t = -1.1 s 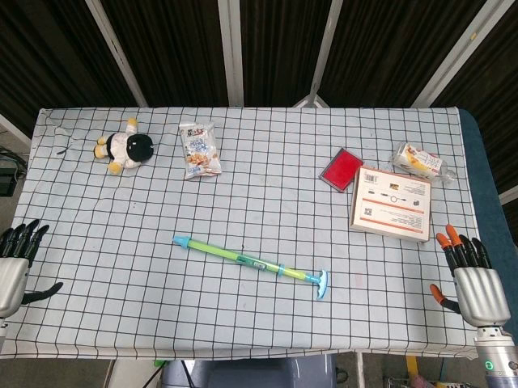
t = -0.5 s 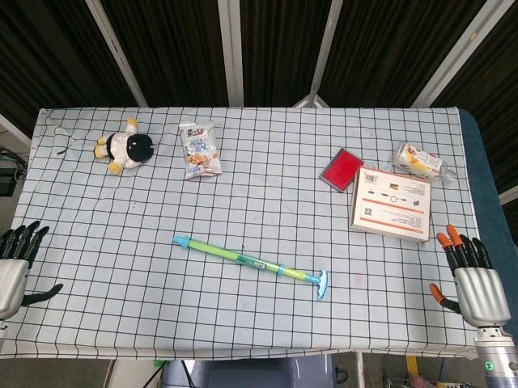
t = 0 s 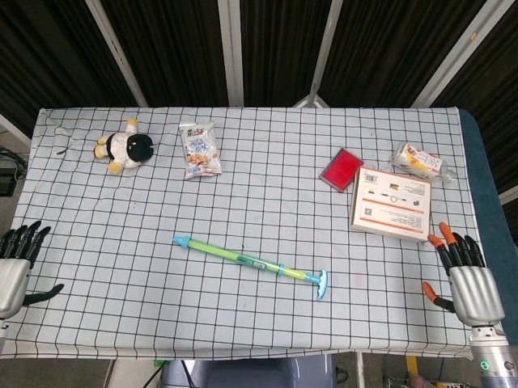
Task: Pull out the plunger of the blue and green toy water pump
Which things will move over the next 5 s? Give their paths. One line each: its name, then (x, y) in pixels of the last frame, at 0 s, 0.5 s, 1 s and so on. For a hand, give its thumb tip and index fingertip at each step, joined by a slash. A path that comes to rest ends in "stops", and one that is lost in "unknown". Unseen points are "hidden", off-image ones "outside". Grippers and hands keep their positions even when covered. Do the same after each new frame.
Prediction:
left robot hand: (63, 285)/(50, 227) (64, 285)/(51, 227) (66, 285)/(52, 227) (66, 284)/(52, 227) (66, 284)/(52, 226) (68, 283)/(55, 225) (81, 272)/(72, 218) (116, 253)/(116, 219) (164, 254)/(166, 225) (184, 257)/(189, 231) (193, 258)/(197, 235)
right robot hand: (424, 283)/(430, 236) (373, 283)/(372, 263) (328, 285)/(327, 268) (312, 286)/(310, 269) (310, 286)/(310, 272) (312, 284)/(314, 274) (317, 279)/(319, 268) (318, 279)/(319, 269) (316, 281)/(318, 270) stops

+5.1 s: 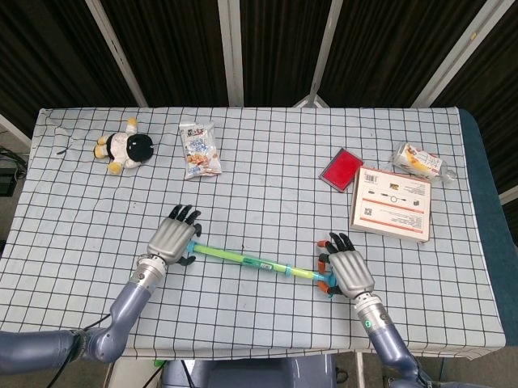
blue and green toy water pump: (258, 263) (260, 263) (261, 262) (261, 258) (264, 256) (270, 254) (277, 253) (282, 251) (285, 245) (285, 238) (285, 238)
left robot hand: (194, 258)/(198, 236) (201, 258)/(203, 242) (199, 255)/(199, 241) (184, 255)/(184, 241) (170, 257)/(169, 243) (165, 258)/(164, 244) (165, 258)/(164, 244) (166, 261)/(168, 237) (163, 267)/(168, 227) (138, 278)/(137, 225) (106, 287)/(96, 228)
right robot hand: (319, 283)/(321, 272) (321, 283)/(323, 273) (323, 281)/(326, 271) (334, 273)/(336, 263) (354, 267)/(356, 257) (373, 262)/(375, 253) (386, 261)/(388, 251) (395, 259)/(397, 249) (403, 259)/(404, 236) (408, 266)/(411, 220) (410, 276)/(416, 226)

